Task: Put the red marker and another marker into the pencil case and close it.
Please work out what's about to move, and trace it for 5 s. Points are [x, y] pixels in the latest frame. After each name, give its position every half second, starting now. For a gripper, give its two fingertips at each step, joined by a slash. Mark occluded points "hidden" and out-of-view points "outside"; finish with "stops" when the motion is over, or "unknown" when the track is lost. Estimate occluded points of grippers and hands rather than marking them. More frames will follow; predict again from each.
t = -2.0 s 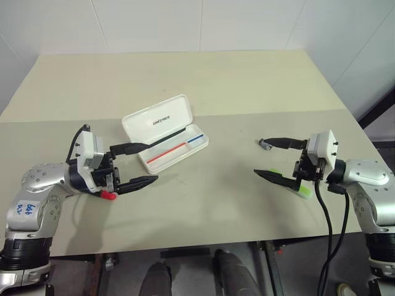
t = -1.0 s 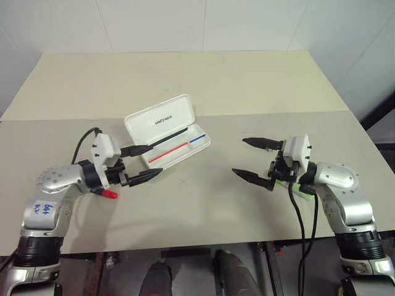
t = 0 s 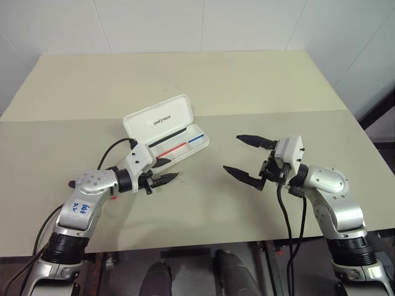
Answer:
white pencil case: [165, 134] [165, 134] [168, 134] [176, 147] [184, 167] [188, 165] [184, 157] stops
left gripper: [171, 160]/[178, 173] [170, 161]/[178, 173] [171, 162]/[174, 167] [171, 176]/[174, 180] [172, 197]/[174, 203] [181, 183]/[182, 203] [166, 191]/[167, 218] [128, 153]/[151, 182] [107, 173]/[110, 186] [104, 175]/[109, 185] [106, 178]/[110, 183]
right gripper: [236, 137]/[223, 166] [239, 140]/[225, 169] [239, 146]/[228, 177] [240, 147]/[229, 178] [241, 146]/[230, 176] [239, 141]/[228, 172] [222, 144]/[215, 175] [218, 144]/[213, 174] [218, 146]/[214, 176] stops

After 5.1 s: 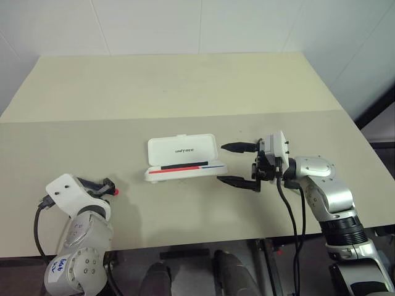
white pencil case: [185, 159] [185, 159] [185, 159] [185, 160] [186, 165] stops
red marker with black barrel: [96, 186] [94, 187] [122, 156] [155, 132] [186, 167] [190, 179] [190, 171] [190, 171] [189, 170] stops
left gripper: [107, 179]/[110, 183] [94, 183]/[98, 186] [120, 152]/[125, 156] [153, 128]/[157, 133] [187, 162]/[188, 169] [193, 173]/[192, 183] [196, 163]/[199, 184] [180, 155]/[182, 184] [155, 146]/[157, 183] [155, 145]/[155, 183] [153, 143]/[152, 181]
right gripper: [221, 147]/[217, 177] [220, 145]/[216, 176] [224, 143]/[218, 173] [230, 141]/[221, 171] [239, 137]/[226, 167] [241, 136]/[226, 167] [239, 135]/[225, 165] [266, 155]/[252, 179] [300, 178]/[285, 197] [304, 178]/[292, 194] [289, 182]/[283, 191]

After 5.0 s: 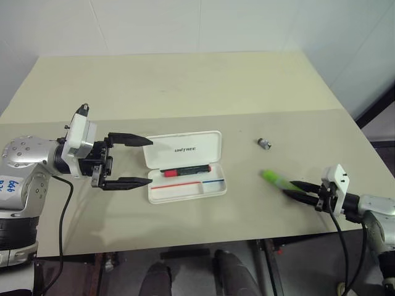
green highlighter: [284, 184] [238, 159] [185, 181] [167, 193] [167, 193] [168, 194] [170, 194] stops
left gripper: [153, 143]/[152, 181] [150, 150]/[149, 186] [144, 156]/[145, 192] [141, 157]/[143, 192] [141, 156]/[143, 191] [141, 156]/[144, 191] [143, 156]/[147, 191] [148, 156]/[152, 191] [158, 153]/[162, 186] [166, 149]/[171, 182] [167, 145]/[172, 178]
right gripper: [289, 182]/[283, 191] [242, 155]/[238, 167] [189, 173]/[188, 188] [169, 186]/[169, 199] [169, 185]/[171, 199] [169, 184]/[172, 198] [177, 171]/[180, 197] [202, 150]/[201, 181] [239, 146]/[231, 168] [268, 141]/[254, 156] [264, 137]/[251, 148]

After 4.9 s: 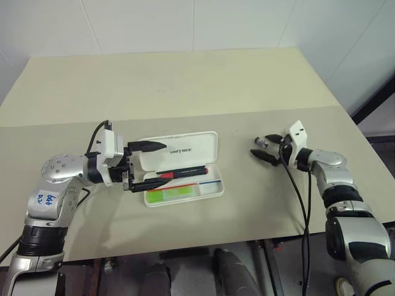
small gray eraser: [261, 143] [260, 142] [236, 142] [210, 176] [208, 188] [208, 184] [210, 179] [210, 179] [210, 179] [210, 179] hidden
left gripper: [167, 146]/[172, 179] [169, 139]/[170, 176] [168, 140]/[169, 177] [166, 144]/[171, 177] [166, 143]/[170, 178] [165, 143]/[169, 179] [164, 141]/[169, 175] [158, 151]/[161, 172] [143, 140]/[143, 142] [127, 119]/[129, 122] [147, 142]/[148, 145]
right gripper: [265, 136]/[250, 150] [262, 139]/[255, 143] [236, 139]/[232, 146] [209, 171]/[207, 181] [207, 184]/[205, 193] [201, 179]/[204, 198] [202, 160]/[205, 191] [234, 140]/[230, 170] [248, 130]/[240, 159] [247, 128]/[238, 157] [245, 130]/[236, 159]

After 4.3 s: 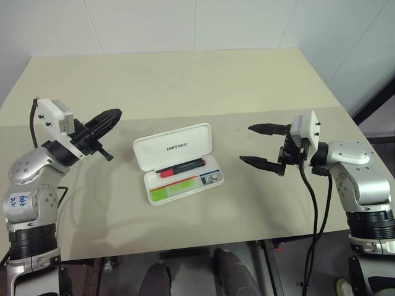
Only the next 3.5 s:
white pencil case: [178, 164] [181, 169] [183, 175] [186, 179] stops
left gripper: [120, 110]/[122, 113] [139, 133]/[141, 136] [159, 156]/[160, 158] [179, 175]/[179, 177] [189, 178]/[189, 181] [185, 166]/[185, 169] [156, 150]/[160, 165] [139, 139]/[149, 170]
right gripper: [248, 128]/[239, 157] [246, 130]/[237, 159] [244, 132]/[235, 161] [243, 134]/[233, 162] [242, 135]/[231, 163] [242, 135]/[231, 162] [250, 133]/[237, 160] [260, 128]/[248, 155]

